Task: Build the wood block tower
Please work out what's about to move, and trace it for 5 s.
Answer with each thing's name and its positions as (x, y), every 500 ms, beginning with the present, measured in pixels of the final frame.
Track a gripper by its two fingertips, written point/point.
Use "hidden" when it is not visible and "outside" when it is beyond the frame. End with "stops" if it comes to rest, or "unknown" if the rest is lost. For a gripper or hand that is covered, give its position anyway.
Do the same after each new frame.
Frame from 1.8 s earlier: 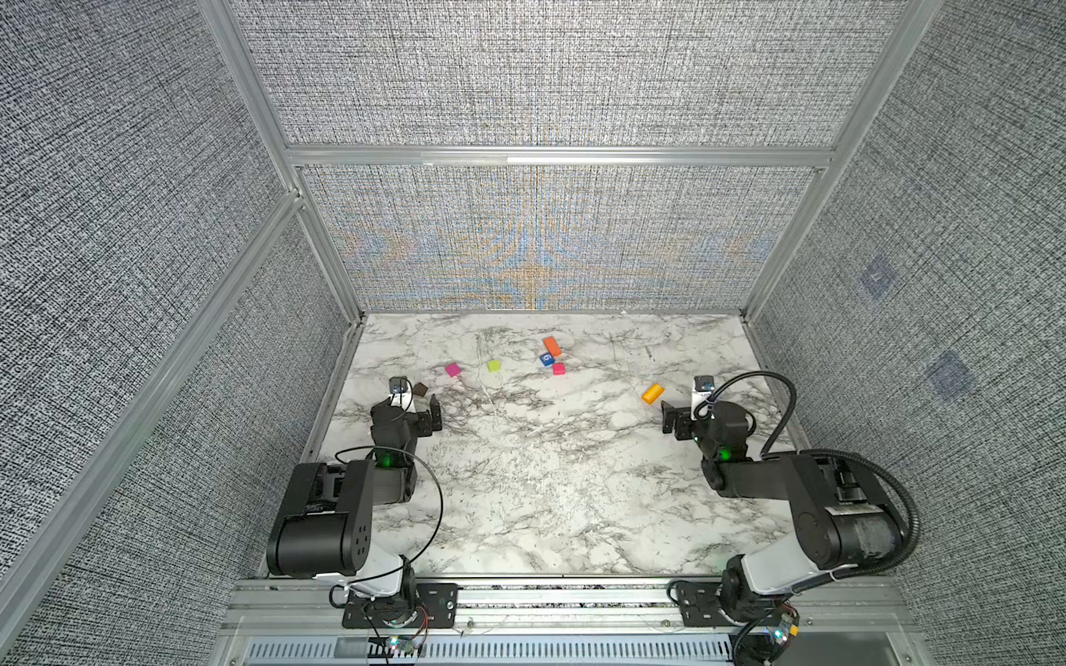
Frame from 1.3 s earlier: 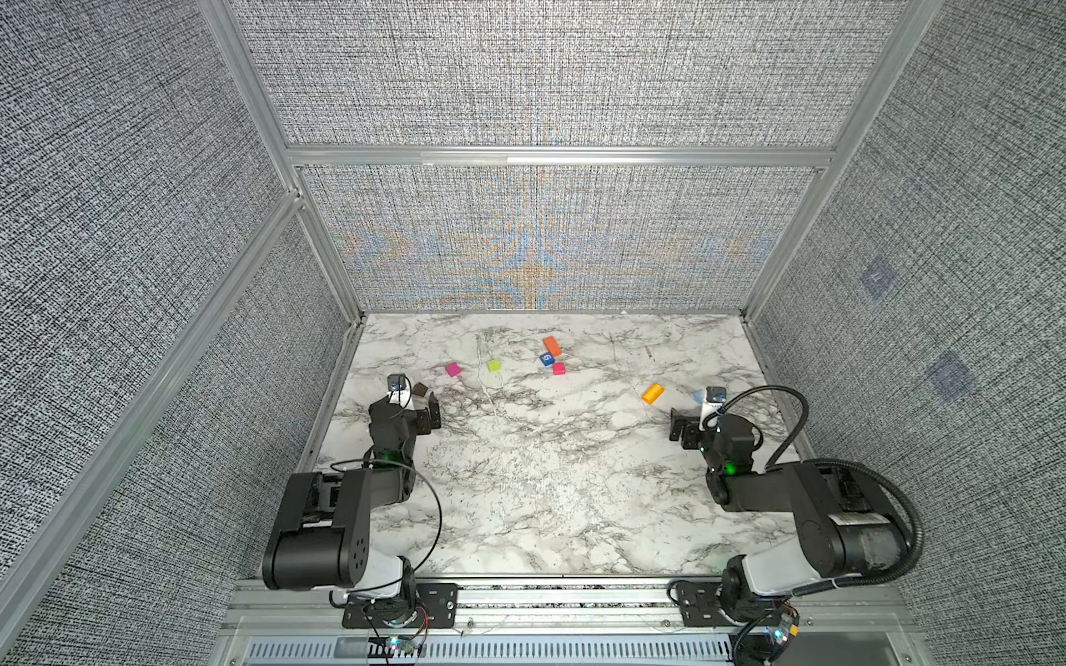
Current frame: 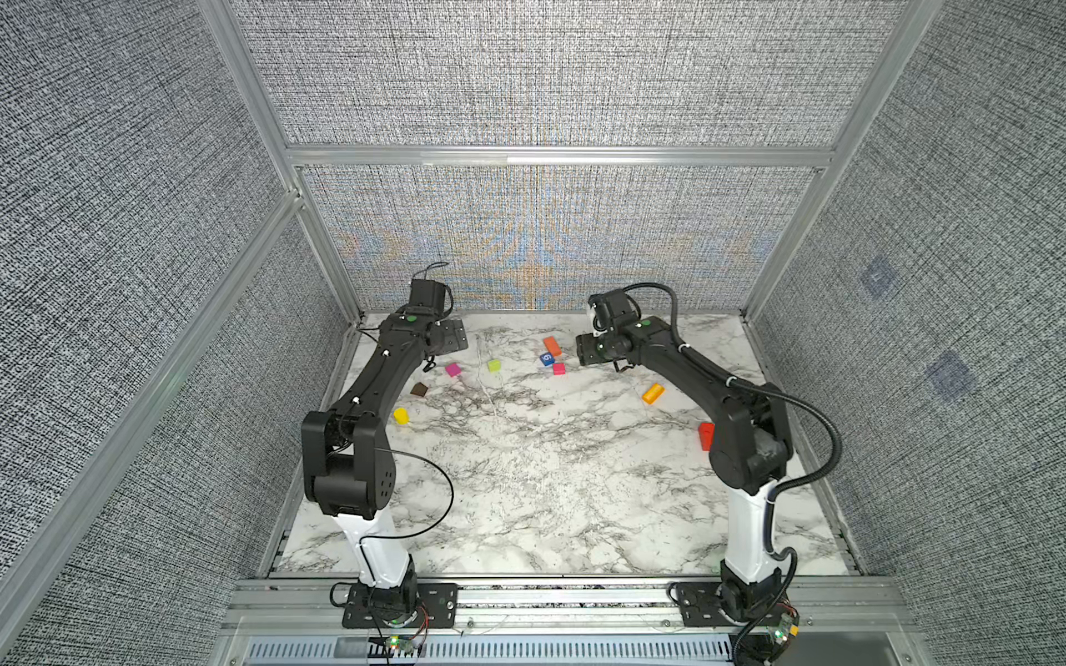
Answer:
small pink-red block: (558, 368) (558, 368) (558, 368) hidden hidden hidden hidden hidden (548, 390) stops
robot's left gripper: (417, 349)/(457, 339) (434, 358)/(473, 349) (433, 360)/(471, 351) (434, 363)/(472, 355) (435, 365)/(474, 357) (437, 367)/(475, 358) (480, 370)/(498, 365) (521, 376)/(534, 371) (543, 382)/(552, 379) (544, 388)/(549, 386) (544, 390)/(550, 388)
robot's right gripper: (578, 353)/(603, 349) (559, 355)/(581, 351) (551, 363)/(571, 359) (550, 369)/(569, 365) (552, 370)/(565, 367) (557, 370)/(567, 369) (559, 389)/(566, 385) (549, 392)/(554, 385) stops

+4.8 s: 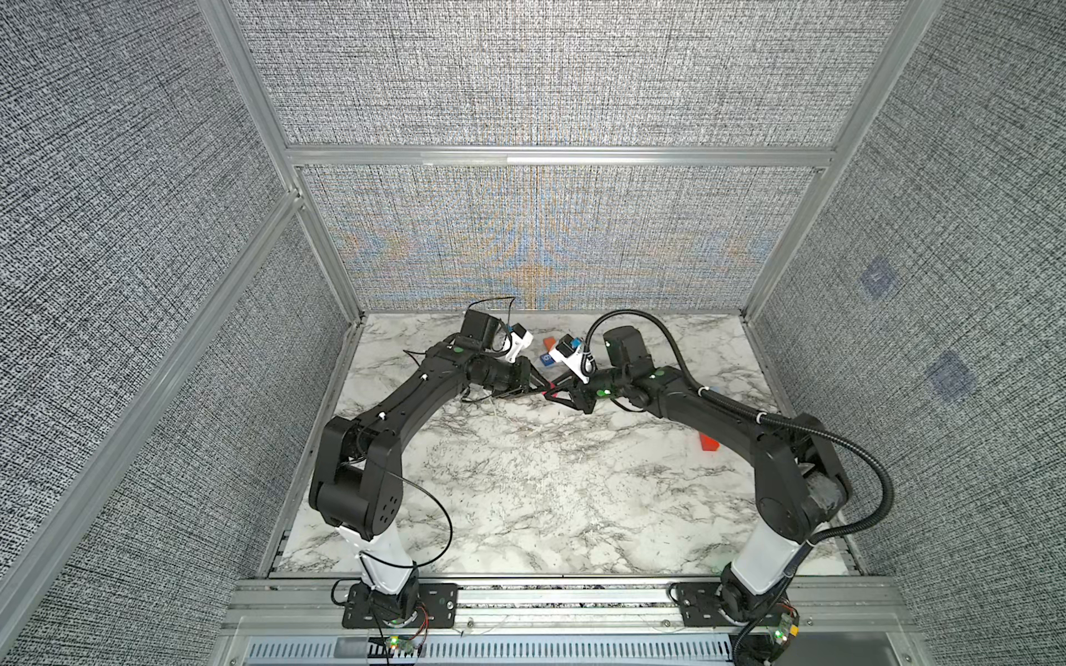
small pink-red block: (551, 396) (550, 398) (550, 398) (552, 394) (554, 389) (551, 385) (555, 381) stops
robot's left gripper: (544, 389)/(550, 388) (545, 389)/(546, 389) (540, 389)/(541, 389) (522, 398)/(531, 393) (536, 386)/(545, 375) (548, 381)/(553, 371) stops

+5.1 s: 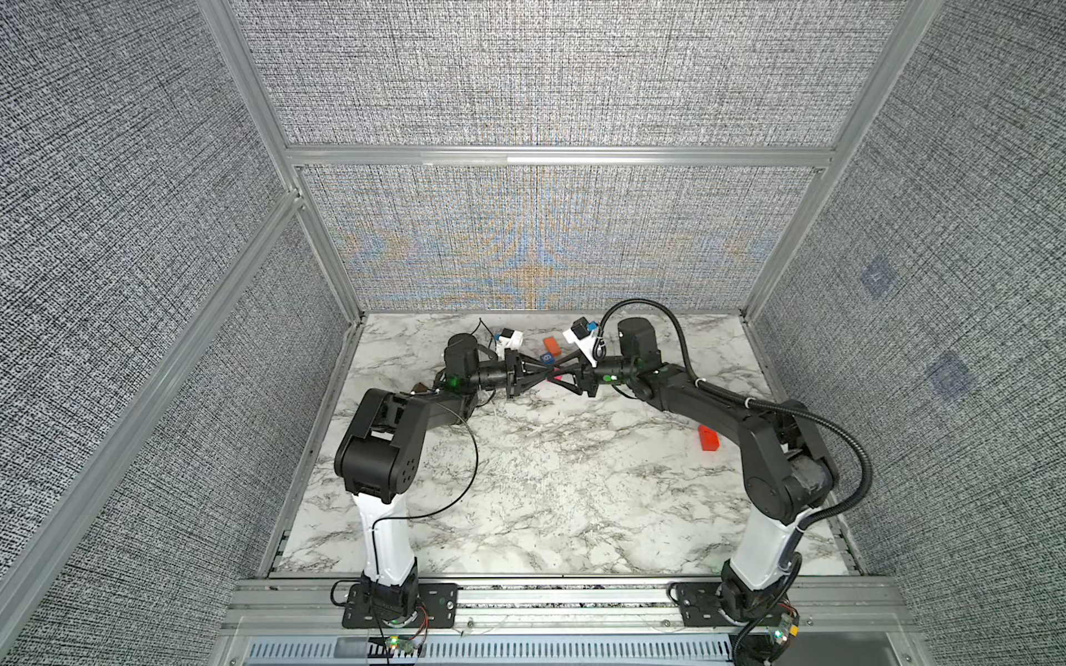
small pink-red block: (556, 375) (553, 368) (528, 403) (516, 411) stops
robot's left gripper: (553, 372)/(554, 368) (550, 362)/(552, 359) (525, 395)/(532, 395) (514, 402)/(521, 403) (507, 405)/(513, 405) (507, 409)/(515, 409) (490, 400)/(527, 396) (478, 387)/(516, 377) (474, 380)/(511, 370) stops
robot's right gripper: (547, 377)/(553, 366) (557, 380)/(566, 364) (581, 363)/(597, 356) (590, 365)/(611, 368) (592, 369)/(613, 373) (592, 370)/(613, 374) (589, 361)/(610, 363) (562, 362)/(582, 359) (545, 360)/(564, 353) (535, 365)/(557, 356) (530, 364)/(551, 358)

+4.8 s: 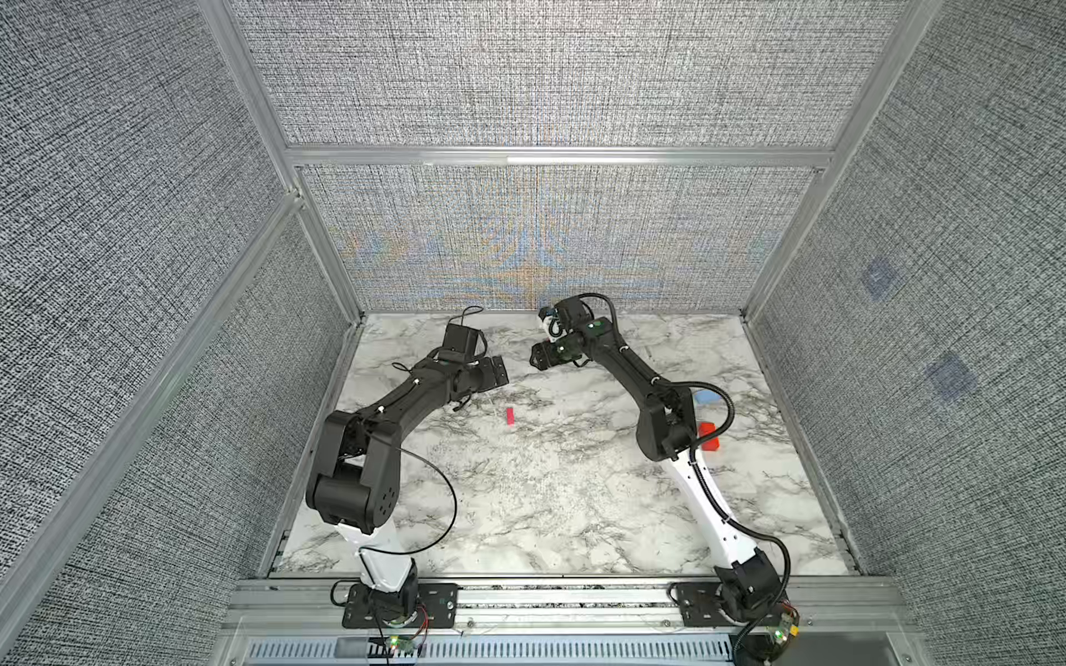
robot's left gripper: (471, 385)/(506, 373) (469, 389)/(503, 377) (470, 391)/(503, 379) (469, 393)/(502, 380) (473, 393)/(504, 380) (473, 398)/(504, 384) (473, 399)/(503, 385) (489, 360)/(512, 352) (517, 350)/(539, 348) (524, 365)/(544, 363) (526, 362)/(543, 363)
robot's right gripper: (531, 362)/(554, 356) (531, 364)/(546, 360) (525, 367)/(542, 361) (530, 363)/(543, 358) (529, 363)/(539, 359) (525, 368)/(540, 362) (532, 366)/(540, 363) (549, 346)/(567, 342) (595, 359)/(613, 360) (596, 363)/(614, 364) (599, 371)/(616, 372)

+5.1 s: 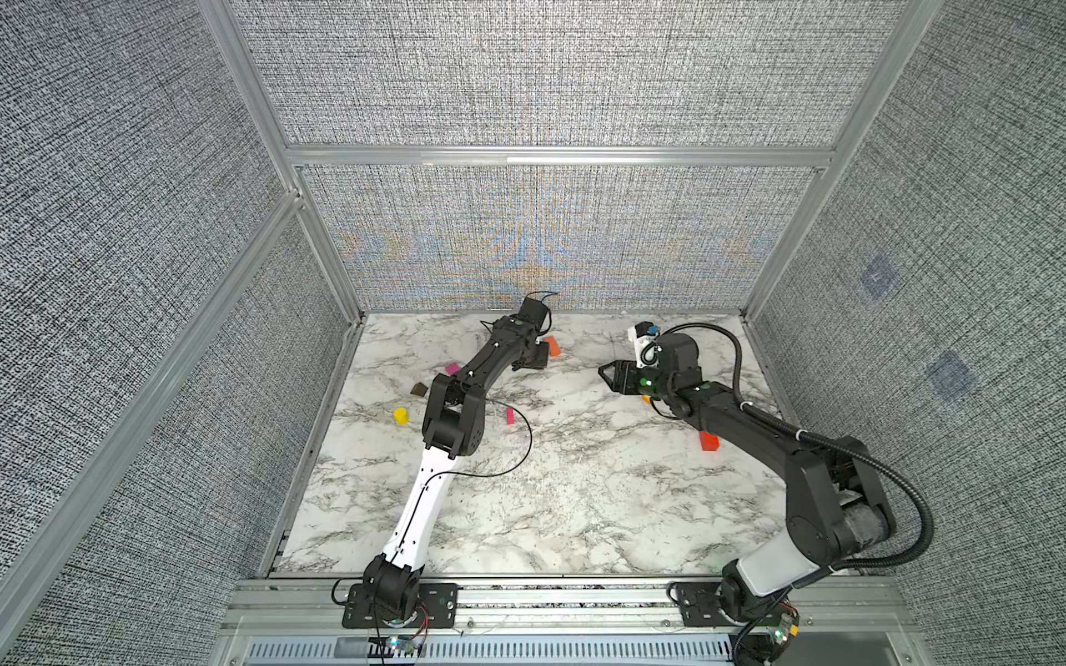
robot's left gripper: (527, 362)/(541, 363) (527, 363)/(537, 365) (531, 381)/(541, 384) (540, 401)/(549, 406) (545, 395)/(554, 400) (546, 394)/(555, 399) (538, 394)/(555, 404) (468, 390)/(509, 389) (425, 424)/(463, 407) stops
robot's right gripper: (599, 370)/(616, 371) (608, 366)/(625, 369) (604, 364)/(615, 369) (567, 372)/(579, 376) (551, 387)/(562, 390) (549, 392)/(555, 394) (552, 390)/(554, 391) (542, 397)/(546, 397) (531, 409)/(536, 408) stops

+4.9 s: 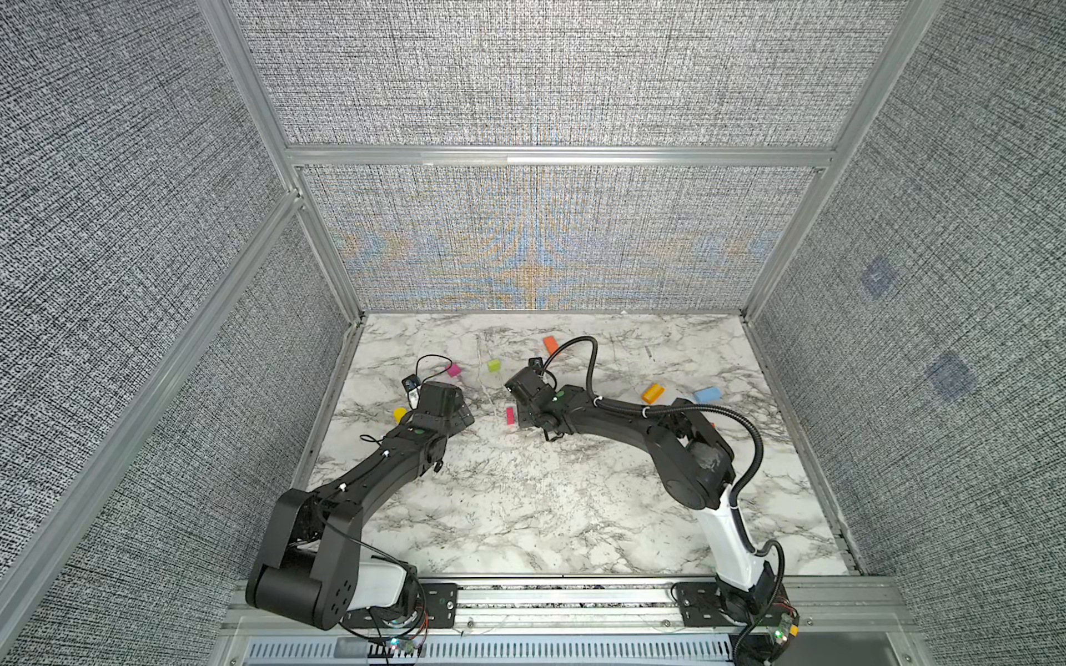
red-orange rectangular block: (551, 346) (551, 346) (551, 346) (550, 346) (549, 346) (545, 348) (532, 356) (521, 363) hidden (521, 361) (521, 361)
robot's left gripper: (423, 428)/(459, 407) (422, 428)/(458, 407) (422, 429)/(458, 408) (431, 424)/(466, 405) (439, 419)/(474, 401) (442, 417)/(478, 400) (441, 419)/(476, 402) (438, 420)/(473, 402) (438, 408)/(473, 393) (486, 362)/(509, 359) (512, 358)/(534, 361)
robot's right gripper: (533, 407)/(537, 407) (530, 409)/(534, 409) (523, 410)/(537, 408) (537, 374)/(560, 374) (546, 333)/(565, 340) (540, 332)/(552, 343) (523, 347)/(536, 355) (509, 370)/(529, 367) (523, 373)/(546, 368) (577, 355)/(599, 357) (594, 360)/(614, 365)

